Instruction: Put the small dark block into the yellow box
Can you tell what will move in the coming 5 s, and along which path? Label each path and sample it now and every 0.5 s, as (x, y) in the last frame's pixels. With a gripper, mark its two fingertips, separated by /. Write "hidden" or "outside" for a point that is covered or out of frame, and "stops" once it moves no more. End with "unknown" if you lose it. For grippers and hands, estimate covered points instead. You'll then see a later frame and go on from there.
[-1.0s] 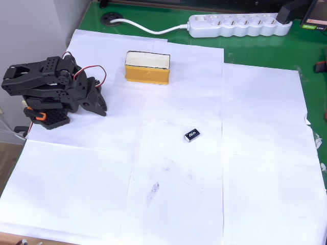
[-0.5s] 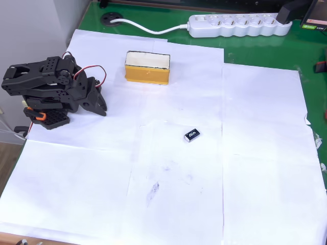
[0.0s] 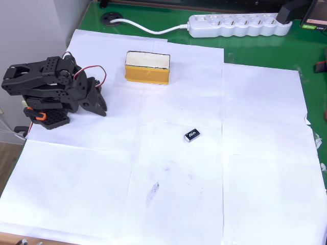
small dark eraser block: (192, 135) (192, 135) (192, 135) (192, 135) (192, 135) (192, 135) (192, 135) (192, 135) (193, 137) (195, 132) (198, 115)
black robot gripper: (105, 115)/(106, 110) (107, 111)/(109, 106) (137, 114)/(137, 104) (168, 116)/(165, 102) (185, 124)/(183, 108) (192, 134)/(191, 119) (195, 141)/(194, 127) (197, 143)/(196, 130) (197, 144)/(196, 133) (198, 138)/(197, 129) (200, 121)/(199, 112)

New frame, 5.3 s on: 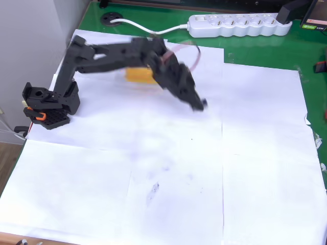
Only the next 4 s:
small dark eraser block: (199, 105) (167, 54) (148, 27) (147, 42) (145, 57) hidden hidden hidden hidden
black robot gripper: (202, 110)/(200, 102) (170, 59)/(167, 51) (151, 31)/(148, 24) (150, 45)/(147, 39) (148, 55)/(143, 46) (148, 59)/(142, 47) (138, 74)/(134, 63) (120, 98)/(118, 90) (105, 117)/(106, 112)

